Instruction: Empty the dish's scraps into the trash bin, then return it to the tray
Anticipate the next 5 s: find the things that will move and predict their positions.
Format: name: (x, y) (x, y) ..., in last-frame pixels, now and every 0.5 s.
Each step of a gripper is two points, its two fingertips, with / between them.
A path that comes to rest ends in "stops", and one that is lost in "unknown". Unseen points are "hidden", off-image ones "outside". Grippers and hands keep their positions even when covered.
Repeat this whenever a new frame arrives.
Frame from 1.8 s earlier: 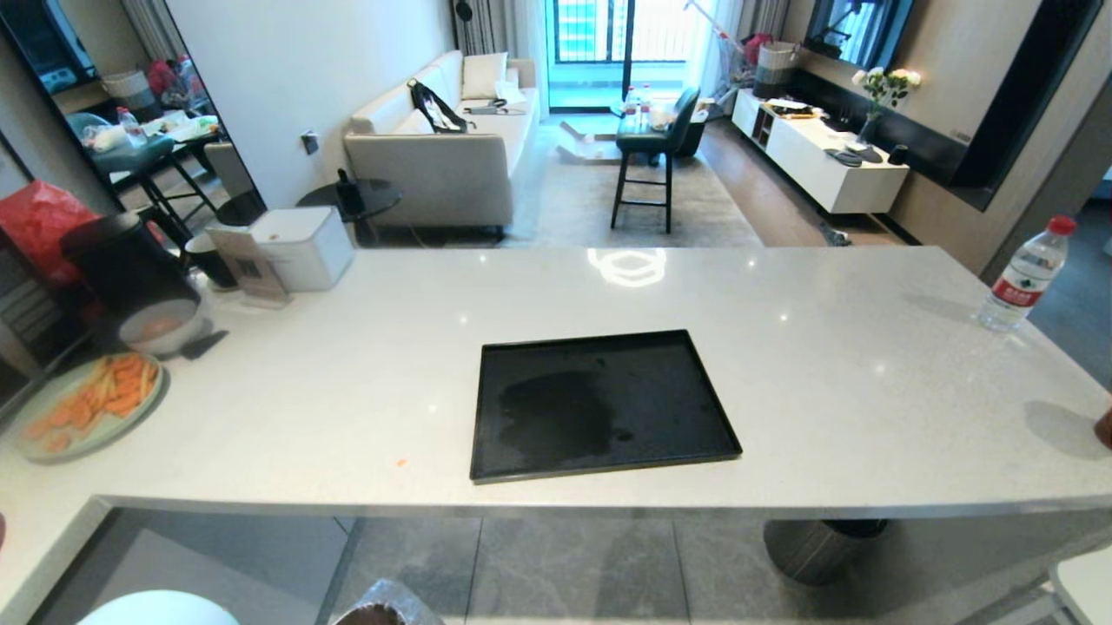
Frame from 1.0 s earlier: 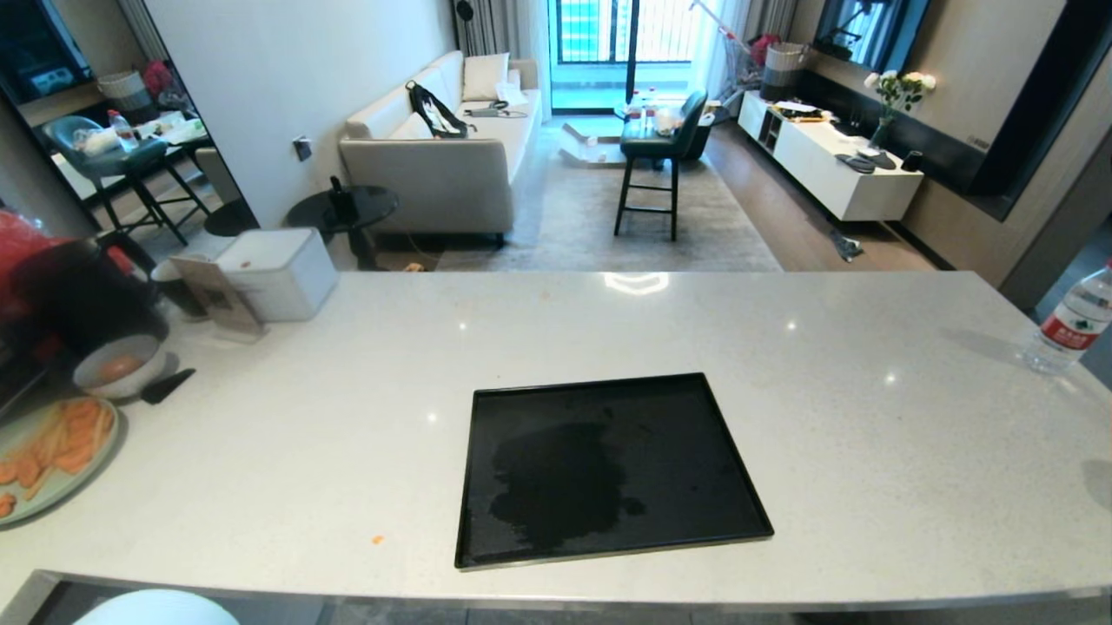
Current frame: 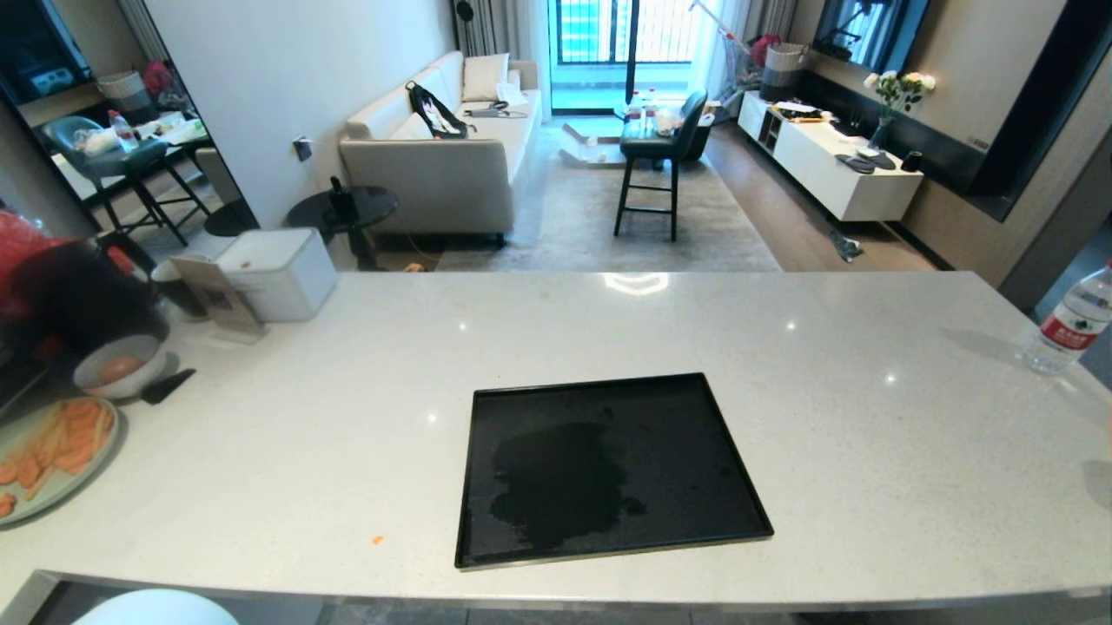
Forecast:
light blue bowl: (156, 615) (156, 615) (156, 613) (129, 597) (98, 579) (207, 525) (338, 465) (460, 413) (520, 422) (562, 450) (597, 455)
robot's left gripper: outside outside outside outside outside/(2, 586) (119, 444)/(122, 445) (312, 412)/(314, 414) (430, 378)/(432, 379) (483, 400)/(485, 401) (521, 436)/(523, 437) (568, 437)/(570, 438)

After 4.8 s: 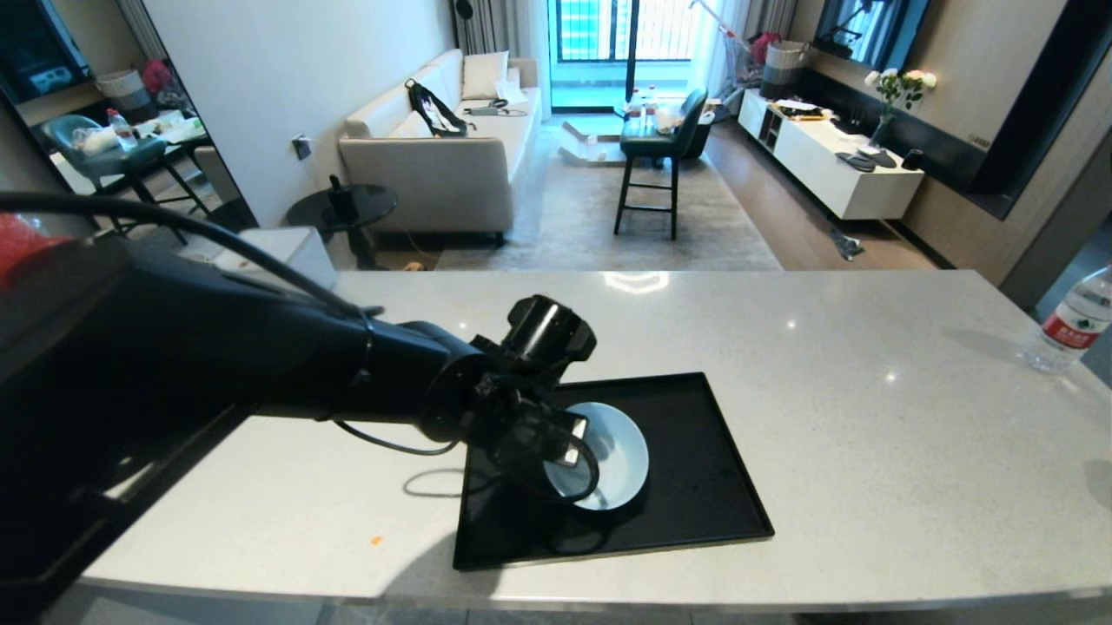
robot's left gripper: (553, 439)/(555, 439) (568, 441)/(570, 441) (553, 440)/(555, 440) (546, 439)/(557, 442) (530, 427)/(579, 436) (506, 421)/(578, 431) (462, 443)/(538, 455) (451, 487)/(454, 487) (315, 540)/(318, 540) outside outside

